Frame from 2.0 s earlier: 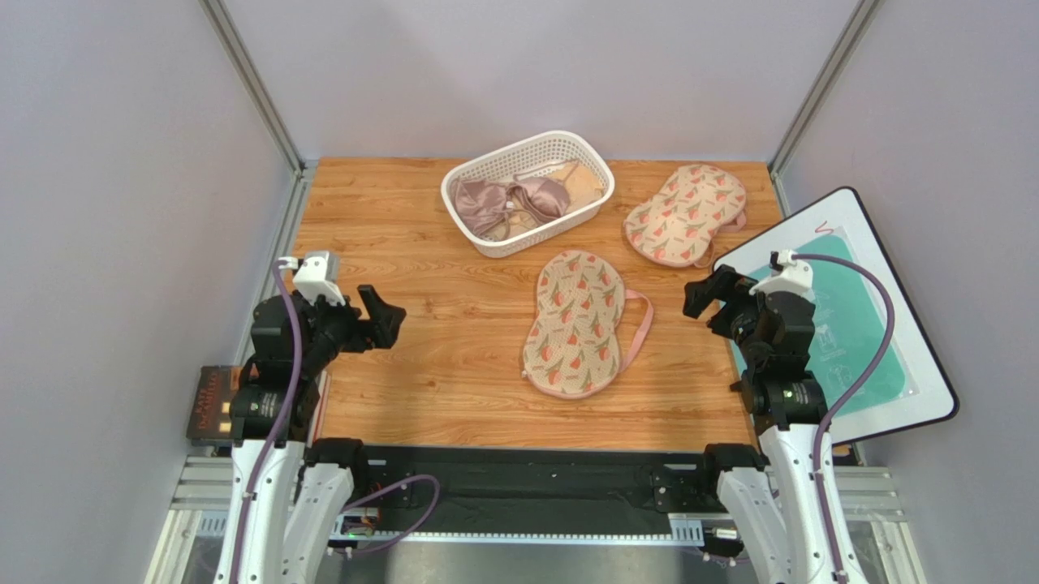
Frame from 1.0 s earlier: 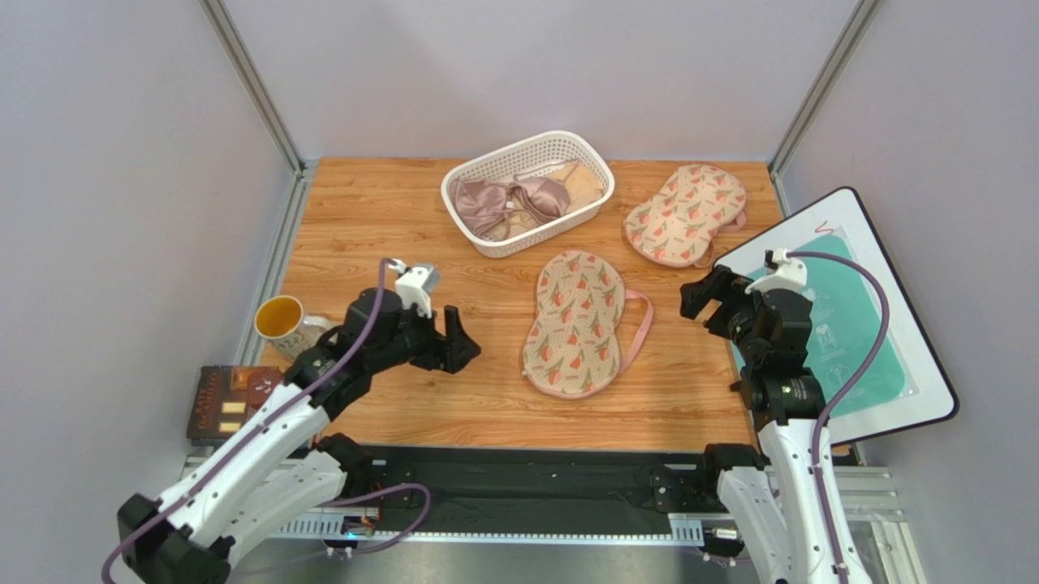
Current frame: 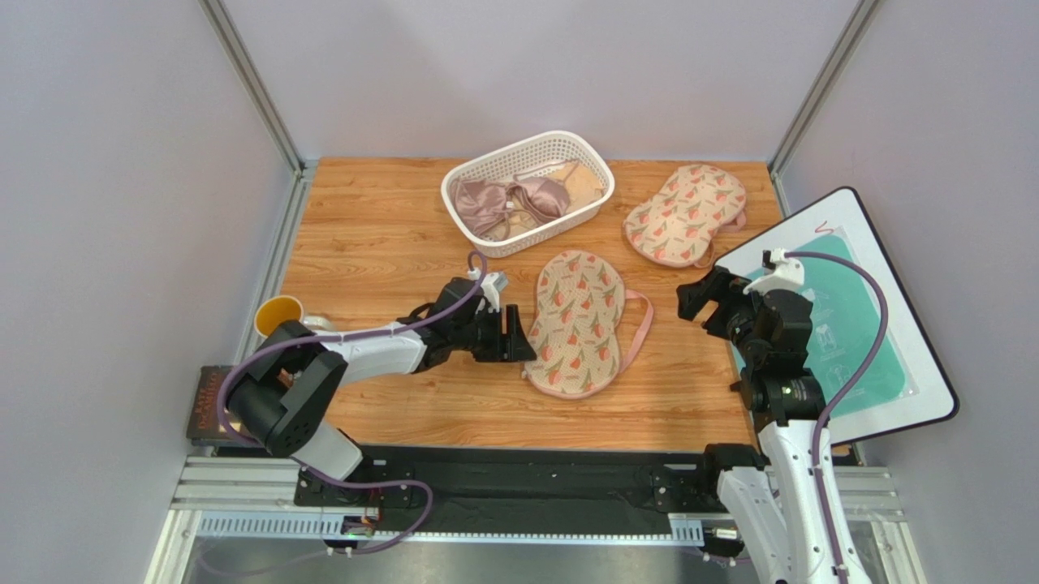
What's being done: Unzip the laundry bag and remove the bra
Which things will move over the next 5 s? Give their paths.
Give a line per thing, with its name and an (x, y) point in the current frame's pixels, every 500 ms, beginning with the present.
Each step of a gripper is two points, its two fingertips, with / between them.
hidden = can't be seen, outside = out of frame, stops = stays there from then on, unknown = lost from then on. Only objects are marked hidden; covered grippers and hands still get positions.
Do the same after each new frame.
floral mesh laundry bag: (578, 324) (581, 323) (565, 322) (507, 318) (494, 319) (501, 321) (500, 328) (485, 336) (489, 342) (502, 341) (507, 344)
robot's left gripper: (515, 356)/(536, 356) (531, 356)/(542, 355) (530, 348)/(530, 348) (482, 348)/(482, 348) (485, 356)/(485, 356) (497, 354)/(497, 354) (498, 365)/(498, 365) (479, 386)/(479, 386) (493, 389)/(493, 389) (481, 394)/(517, 380) (487, 366)/(526, 382)
robot's right gripper: (681, 287)/(722, 300) (679, 287)/(720, 300) (640, 299)/(676, 301) (543, 355)/(578, 341) (498, 399)/(532, 383) (503, 416)/(531, 403) (506, 421)/(535, 405) (509, 406)/(538, 394) (513, 411)/(541, 398) (532, 415)/(561, 402) (548, 404)/(580, 395)

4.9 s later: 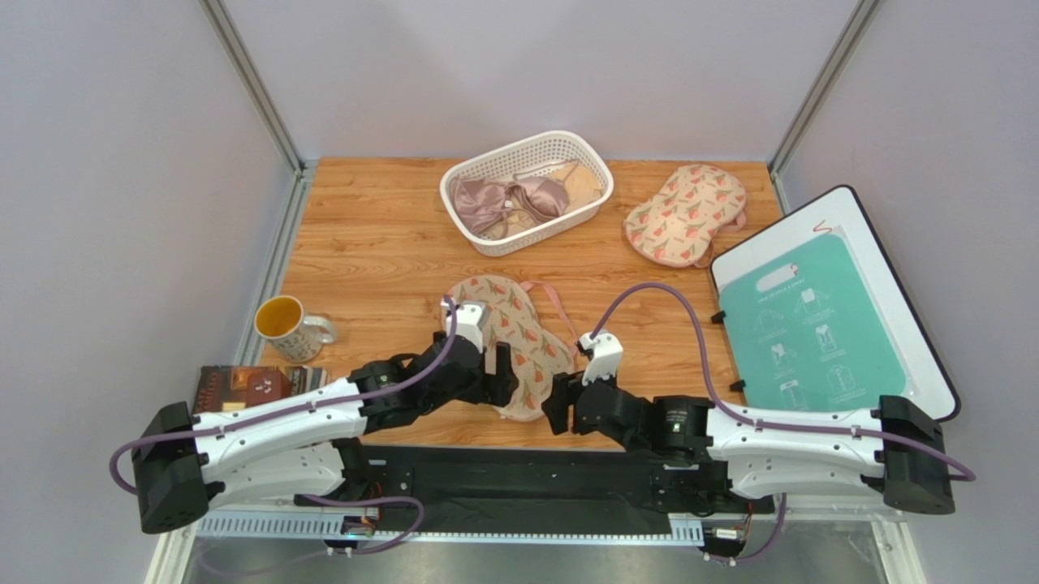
robot's left gripper: (477, 372)/(517, 381) (492, 361)/(527, 386) (509, 368)/(509, 368) (533, 361)/(533, 361) (540, 360)/(540, 360) (540, 361)/(540, 361) (540, 361)/(540, 361) (541, 361)/(541, 361) (539, 368)/(539, 368) (529, 367)/(529, 367) (529, 371)/(529, 371)
robot's right gripper: (544, 405)/(575, 395) (555, 396)/(587, 388) (554, 400)/(587, 390) (538, 411)/(568, 397) (527, 411)/(554, 397) (528, 406)/(549, 396) (531, 400)/(540, 396) (543, 400)/(544, 400) (547, 410)/(550, 408) stops

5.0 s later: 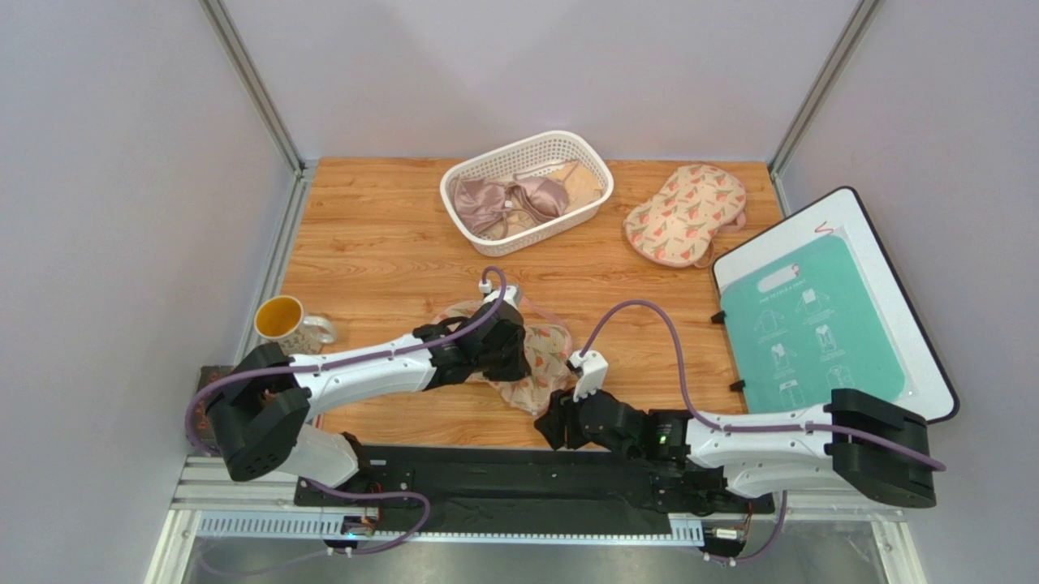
robot's left gripper: (529, 371)/(529, 371) (534, 373)/(534, 373) (543, 368)/(543, 368) (543, 369)/(543, 369) (543, 368)/(543, 368) (541, 369)/(541, 369) (541, 370)/(541, 370) (540, 369)/(540, 369) (538, 371)/(538, 371) (532, 375)/(548, 386) (515, 378)/(540, 411)
robot's right gripper: (535, 423)/(554, 415) (528, 421)/(549, 410) (542, 410)/(558, 402) (547, 408)/(561, 401) (546, 410)/(553, 406) (549, 412)/(550, 411) (549, 415)/(555, 412) (551, 415)/(551, 415) (555, 416)/(556, 416) (564, 418)/(565, 418) (569, 415)/(569, 415)

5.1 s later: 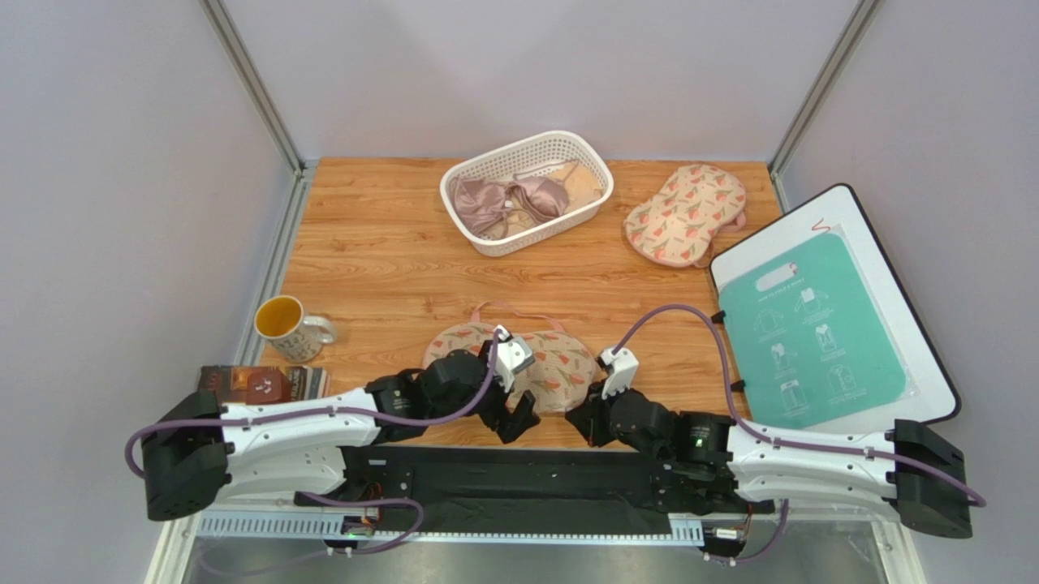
floral mesh laundry bag: (510, 370) (510, 367) (517, 364) (508, 362) (498, 365) (495, 367) (495, 367) (498, 362) (495, 354) (497, 351) (510, 352)
robot's left gripper: (515, 385)/(539, 419) (534, 385)/(556, 423) (552, 405)/(552, 405) (539, 405)/(539, 405) (529, 404)/(529, 404) (545, 377)/(565, 411) (555, 390)/(571, 421) (561, 403)/(561, 403) (547, 406)/(547, 406) (535, 406)/(535, 406) (515, 401)/(529, 420)
robot's right gripper: (569, 414)/(569, 414) (567, 416)/(567, 416) (567, 417)/(567, 417) (573, 408)/(573, 408) (576, 403)/(577, 403) (574, 408)/(574, 408) (573, 406)/(574, 406) (574, 408)/(574, 408) (579, 399)/(579, 399) (583, 390)/(583, 390) (589, 385)/(589, 385)

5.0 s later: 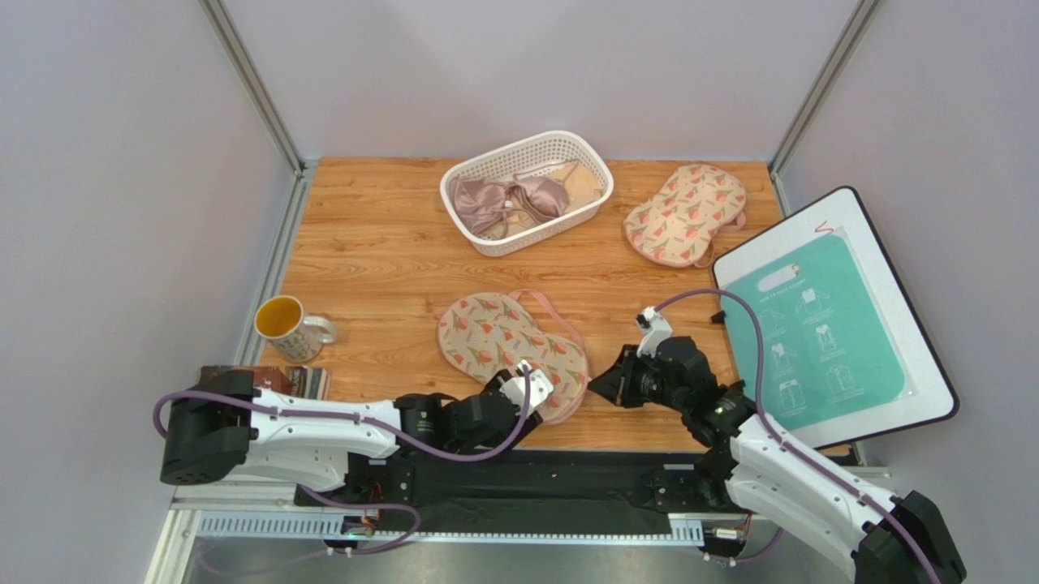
floral mesh laundry bag: (511, 352) (515, 352) (518, 350) (530, 339) (537, 339) (542, 341) (548, 346) (551, 347) (554, 345) (560, 340) (566, 352)
robot's left gripper: (511, 399)/(529, 424) (573, 377)/(599, 416) (566, 386)/(582, 409) (569, 399)/(569, 399) (546, 407)/(546, 407) (527, 404)/(527, 404) (501, 394)/(521, 418) (566, 389)/(586, 417) (573, 399)/(585, 415) (569, 404)/(569, 404) (539, 405)/(539, 405)

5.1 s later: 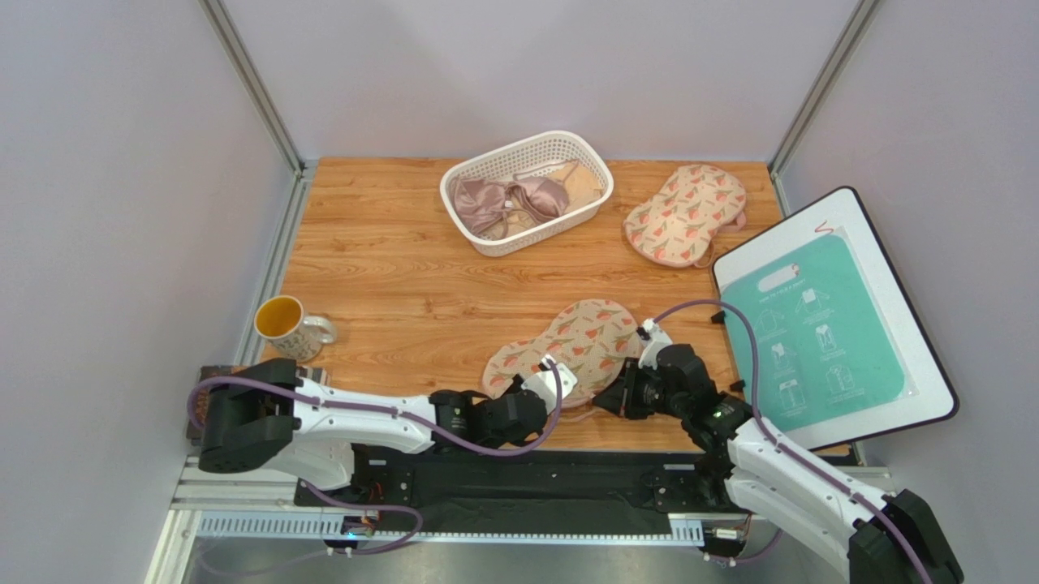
floral mesh laundry bag: (567, 354) (550, 356) (538, 358) (537, 357) (541, 355) (541, 355) (541, 355) (539, 355) (535, 355) (519, 352) (513, 352)
robot's left gripper: (535, 405)/(535, 405) (508, 402)/(508, 402) (488, 398)/(488, 398) (467, 388)/(488, 400) (481, 361)/(519, 388) (561, 381)/(585, 417) (576, 384)/(595, 419) (583, 388)/(583, 388) (566, 390)/(566, 390) (536, 393)/(536, 393) (512, 391)/(519, 397)

